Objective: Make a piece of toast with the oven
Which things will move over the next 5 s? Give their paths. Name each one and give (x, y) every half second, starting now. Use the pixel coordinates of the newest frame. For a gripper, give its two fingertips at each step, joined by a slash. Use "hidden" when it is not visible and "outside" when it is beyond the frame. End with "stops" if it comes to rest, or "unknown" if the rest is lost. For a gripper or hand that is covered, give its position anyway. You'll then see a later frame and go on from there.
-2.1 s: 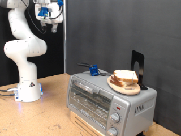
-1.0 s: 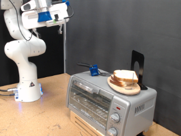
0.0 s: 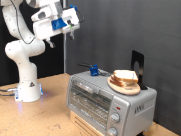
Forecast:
glass toaster oven door: (89, 103) (89, 103) (89, 103) (89, 103) (89, 103) (86, 104) (84, 105) (82, 108) (79, 111) (77, 115) (74, 121)
gripper: (54, 47)/(70, 41) (58, 60)/(74, 54) (59, 66)/(76, 60) (64, 71)/(78, 64) (65, 82)/(78, 74) (63, 89)/(77, 82) (56, 92)/(71, 85) (46, 96)/(62, 90) (41, 101)/(58, 95) (36, 108)/(55, 103) (30, 120)/(50, 115)

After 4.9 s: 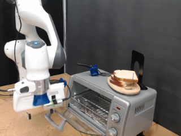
glass toaster oven door: (75, 120) (72, 126) stops
gripper: (31, 118)/(51, 113) (29, 128)/(50, 124) (29, 131)/(50, 126) (40, 125)/(59, 116) (50, 102)/(65, 89) (46, 87)/(61, 74) (64, 76)/(74, 64) (71, 69)/(77, 58) (85, 55)/(86, 47) (86, 46)/(88, 41) (84, 44)/(86, 39)

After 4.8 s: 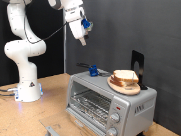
gripper: (84, 44)/(87, 39) (87, 48)/(88, 43) (89, 57)/(90, 52) (89, 65)/(91, 60) (90, 72)/(91, 66) (92, 73)/(93, 67) (92, 74)/(93, 68) (92, 73)/(93, 69) (92, 73)/(93, 69) (92, 75)/(93, 69) (93, 75)/(93, 69)

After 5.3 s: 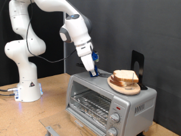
spatula with blue grip block: (95, 71) (95, 71) (95, 71) (95, 71) (95, 71) (96, 70) (97, 67) (98, 60) (90, 56) (79, 56) (72, 61)
gripper: (94, 74)/(94, 68) (94, 74)/(96, 68) (94, 75)/(96, 68) (94, 75)/(96, 68) (95, 74)/(96, 67) (95, 72)/(95, 68) (96, 68)/(96, 64) (96, 63)/(96, 59) (92, 56)/(93, 52) (75, 58)/(79, 54) (67, 66)/(72, 61)

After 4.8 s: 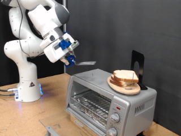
spatula with blue grip block: (73, 61) (71, 62) (74, 62) (77, 61) (80, 61) (84, 63) (87, 65) (88, 67) (89, 67) (88, 66) (89, 66)
gripper: (69, 63)/(74, 59) (68, 65)/(72, 61) (68, 66)/(72, 61) (72, 67)/(75, 62) (78, 63)/(80, 59) (81, 64)/(83, 61) (84, 67)/(87, 63) (86, 70)/(88, 65) (86, 69)/(89, 65) (85, 68)/(88, 64) (85, 66)/(88, 62)

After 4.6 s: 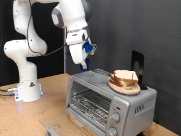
spatula with blue grip block: (88, 65) (90, 66) (91, 66) (93, 67) (96, 69) (101, 69) (106, 70) (108, 71) (105, 67) (102, 63) (100, 61)
slice of white bread: (126, 76) (126, 76) (127, 76) (128, 76) (128, 76) (129, 76) (129, 76) (128, 76) (125, 71) (122, 67) (120, 64)
gripper: (85, 68)/(88, 63) (85, 67)/(88, 63) (88, 67)/(91, 63) (91, 69)/(93, 65) (94, 71)/(96, 67) (99, 71)/(101, 67) (104, 72)/(105, 68) (108, 73)/(109, 69) (103, 69)/(105, 65) (100, 64)/(102, 61) (98, 60)/(100, 57)

